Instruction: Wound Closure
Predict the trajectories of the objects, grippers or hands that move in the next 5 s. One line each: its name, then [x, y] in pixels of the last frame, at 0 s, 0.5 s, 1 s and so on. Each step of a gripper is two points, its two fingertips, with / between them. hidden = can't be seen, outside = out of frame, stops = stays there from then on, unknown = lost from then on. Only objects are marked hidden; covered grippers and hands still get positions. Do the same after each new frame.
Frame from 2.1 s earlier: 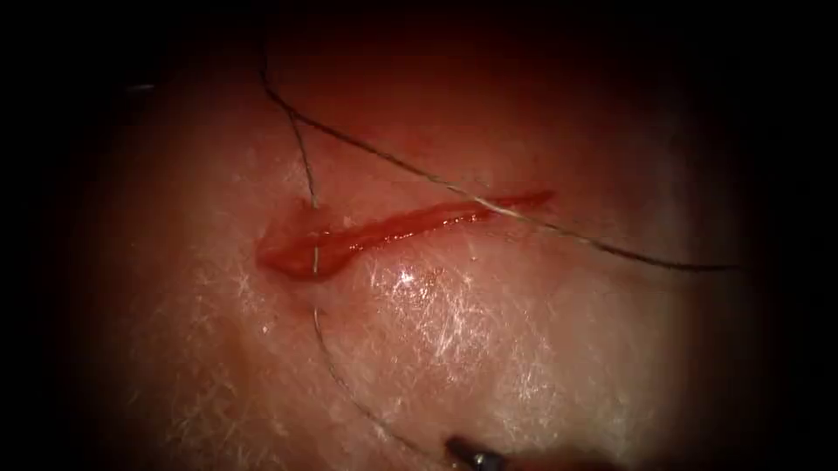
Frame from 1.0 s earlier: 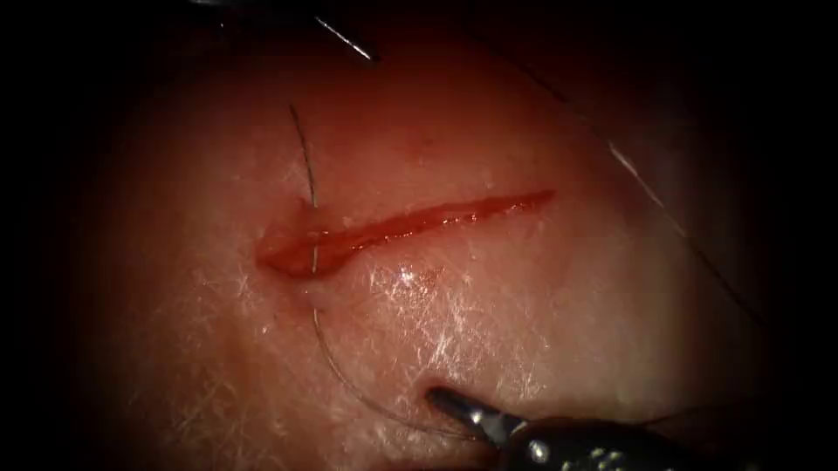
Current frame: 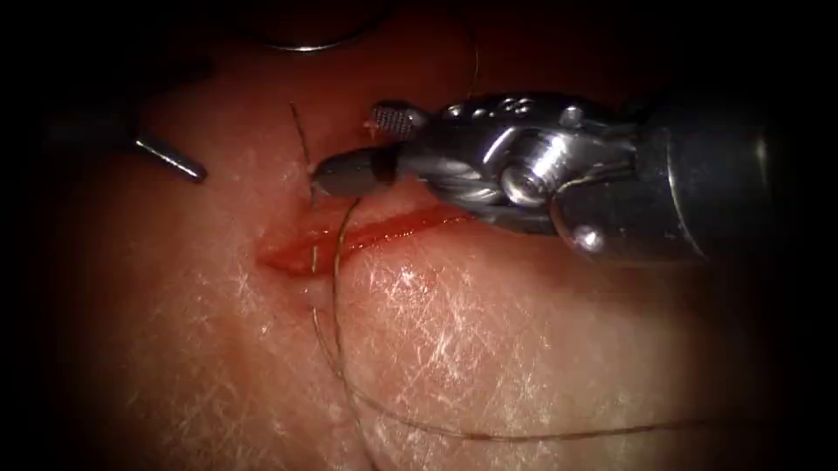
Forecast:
dark suture thread: [393, 340] [393, 353] [393, 345] [393, 336] [364, 300] [343, 262] [343, 235] [343, 235] [343, 235] [342, 239] [341, 243]
curved suture needle: [317, 44] [330, 69] [318, 60] hidden hidden [284, 62] [284, 62] [284, 62] [284, 62] hidden hidden
left gripper: [209, 68]/[204, 177] [170, 105]/[160, 204] [160, 110]/[152, 196] [162, 121]/[155, 190] [218, 196]/[214, 242] [261, 253]/[257, 285] [266, 262]/[262, 292] [266, 288]/[262, 317] [232, 326]/[228, 406] [225, 341]/[215, 438] [226, 351]/[210, 453]
right gripper: [369, 119]/[313, 178] [275, 147]/[268, 161] [270, 102]/[265, 114] [290, 56]/[282, 74] [312, 31]/[300, 61] [358, 13]/[340, 47] [448, 0]/[407, 41] [422, 237]/[387, 334] [428, 332]/[403, 437] [417, 280]/[398, 362] [399, 203]/[386, 259]

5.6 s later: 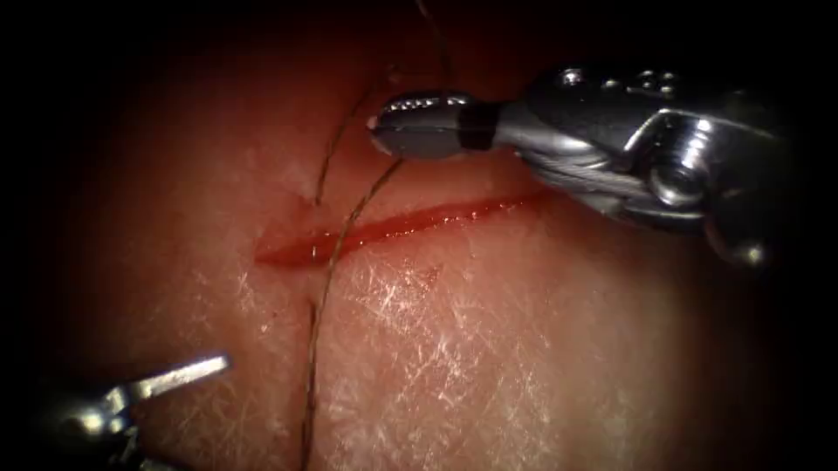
dark suture thread: [340, 249] [216, 327] [237, 335] [259, 330] [280, 309] [288, 299] [287, 294] [280, 291] [268, 268] [314, 242] [334, 222]
left gripper: [228, 362]/[203, 469] [114, 324]/[109, 445] [150, 346]/[143, 461] [219, 365]/[206, 469] [298, 389]/[286, 456] [307, 367]/[309, 391] [298, 285]/[299, 307] [295, 294]/[294, 334] [285, 250]/[271, 411] [228, 184]/[237, 449] [250, 237]/[253, 408]
right gripper: [377, 111]/[371, 135] [190, 76]/[183, 94] [232, 51]/[202, 105] [381, 101]/[351, 190] [564, 235]/[555, 341] [489, 287]/[475, 388] [333, 280]/[311, 382] [276, 293]/[251, 360] [283, 293]/[279, 311] [326, 281]/[322, 297] [350, 263]/[346, 281]

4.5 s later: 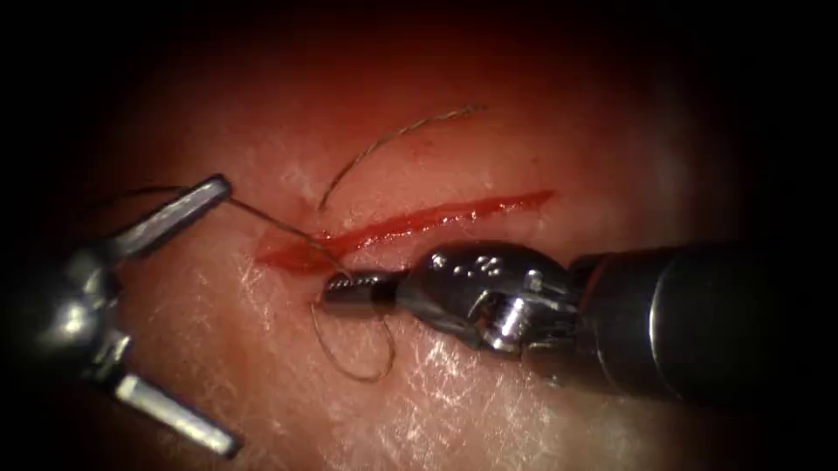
dark suture thread: [314, 242] [334, 222] [334, 225] [334, 228] [334, 229] [354, 225] [364, 235] [377, 235] [356, 235] [390, 246] [373, 246]
left gripper: [228, 184]/[237, 449] [250, 237]/[253, 408] [245, 174]/[253, 355] [240, 111]/[254, 301] [224, 81]/[246, 221] [191, 97]/[198, 118] [206, 103]/[212, 123] [200, 126]/[207, 148] [160, 128]/[166, 150] [246, 131]/[251, 154] [261, 142]/[266, 161]
right gripper: [326, 281]/[322, 297] [350, 263]/[346, 281] [358, 272]/[354, 290] [366, 280]/[362, 299] [369, 283]/[365, 302] [368, 284]/[364, 304] [409, 280]/[399, 378] [515, 144]/[503, 255] [446, 177]/[443, 194] [272, 196]/[268, 211] [257, 220]/[253, 236]

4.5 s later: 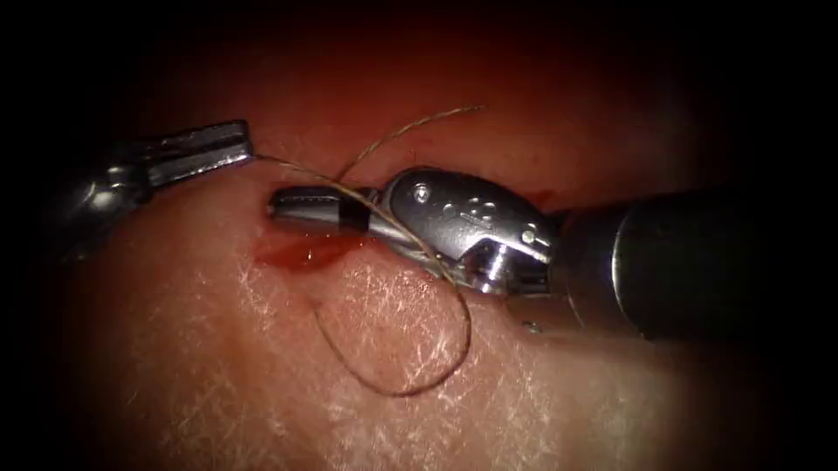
dark suture thread: [390, 246] [373, 246] [372, 238] [375, 228] [375, 218] [364, 209] [347, 217] [331, 222] [317, 229] [316, 228] [333, 219]
left gripper: [246, 131]/[251, 154] [261, 142]/[266, 161] [279, 177]/[283, 196] [297, 218]/[300, 238] [311, 253]/[314, 274] [308, 262]/[310, 285] [327, 159]/[329, 182] [327, 105]/[330, 127] [321, 124]/[323, 143] [294, 157]/[296, 176] [269, 196]/[270, 214]
right gripper: [272, 196]/[268, 211] [257, 220]/[253, 236] [263, 194]/[254, 229] [275, 155]/[259, 214] [281, 133]/[261, 209] [266, 174]/[253, 245] [237, 205]/[227, 282] [227, 221]/[218, 303] [225, 202]/[210, 286] [229, 173]/[206, 255] [252, 150]/[230, 230]

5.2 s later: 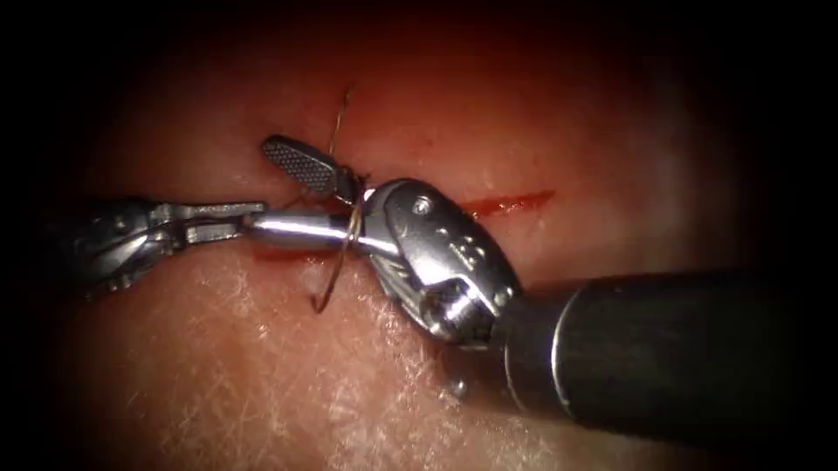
dark suture thread: [340, 216] [336, 210] [347, 197] [344, 199] [340, 203] [323, 209] [297, 216] [307, 216] [311, 214] [313, 218] [314, 225]
left gripper: [264, 209]/[266, 228] [277, 268]/[278, 288] [319, 233]/[320, 252] [326, 205]/[328, 223] [319, 203]/[320, 221] [294, 157]/[296, 175] [258, 80]/[259, 97] outside outside outside outside
right gripper: [263, 144]/[244, 224] [282, 155]/[257, 208] [336, 126]/[287, 174] [348, 121]/[287, 169] [324, 124]/[288, 153] [297, 144]/[283, 157] [279, 182]/[266, 195] [300, 249]/[285, 266] [308, 290]/[291, 307] [307, 312]/[290, 327] [311, 332]/[293, 347]

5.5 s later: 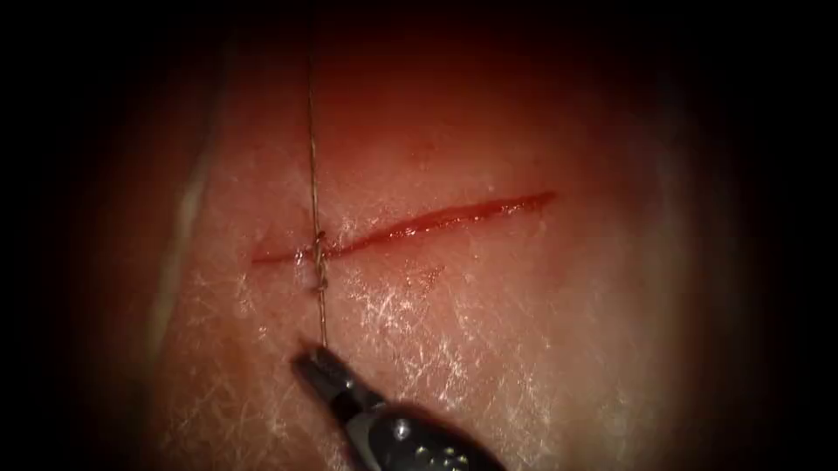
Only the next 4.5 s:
dark suture thread: [312, 229] [311, 237] [311, 242] [311, 246] [311, 236] [312, 216] [312, 223] [313, 233] [319, 254] [313, 279]
left gripper: outside outside outside [296, 39]/[299, 56] [274, 112]/[276, 130] [237, 234]/[238, 253] [248, 236]/[249, 253] [257, 236]/[258, 253] [254, 233]/[255, 251] [244, 235]/[244, 252]
right gripper: [313, 347]/[295, 361] [307, 366]/[271, 420] [311, 338]/[259, 429] [309, 258]/[283, 308] [292, 191]/[286, 208] [271, 137]/[266, 153] [262, 169]/[263, 189] [254, 205]/[268, 236] [245, 266]/[297, 330] [240, 353]/[292, 413]

